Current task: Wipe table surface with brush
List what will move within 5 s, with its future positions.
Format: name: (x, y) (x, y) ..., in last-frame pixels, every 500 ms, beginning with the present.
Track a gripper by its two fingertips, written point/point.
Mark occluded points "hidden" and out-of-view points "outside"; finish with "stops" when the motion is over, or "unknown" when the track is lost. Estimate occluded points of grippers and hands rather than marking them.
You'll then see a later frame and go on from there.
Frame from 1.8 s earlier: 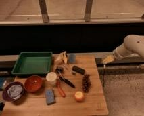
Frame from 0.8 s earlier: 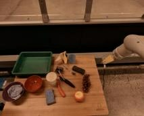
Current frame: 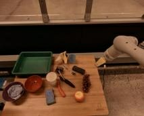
robot's right gripper: (95, 65)/(104, 57) (88, 71)/(96, 62) (79, 74)/(85, 64) (78, 74)/(85, 64) (70, 78)/(75, 67) (66, 84)/(70, 73) (66, 88)/(68, 77) (66, 88)/(68, 77) (65, 88)/(68, 77) (65, 89)/(68, 78) (64, 88)/(66, 81)

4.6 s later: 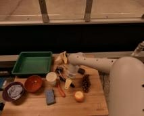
black-handled dish brush: (65, 78) (64, 79) (63, 80) (65, 79) (72, 77) (75, 75) (72, 72) (66, 73) (67, 73) (69, 71) (69, 71)
white paper cup: (52, 79) (52, 79) (51, 79) (49, 81) stops
robot's right gripper: (65, 89)/(67, 79) (64, 88)/(66, 82) (65, 86)/(65, 85) (67, 82)/(67, 82) (74, 80)/(75, 79) (79, 81)/(80, 80) (73, 74)/(74, 74) (68, 75)/(68, 74) (72, 83)/(72, 82) (75, 78)/(75, 77) (72, 73)/(72, 72)

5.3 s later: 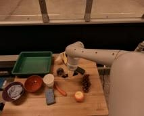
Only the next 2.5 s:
black-handled dish brush: (67, 73) (70, 81) (75, 76) (71, 73) (66, 78) (70, 80)
robot's right gripper: (69, 75)/(69, 74) (72, 83)/(72, 82) (77, 80)/(77, 79) (73, 75)/(73, 74) (68, 81)/(68, 80) (73, 84)/(74, 83)

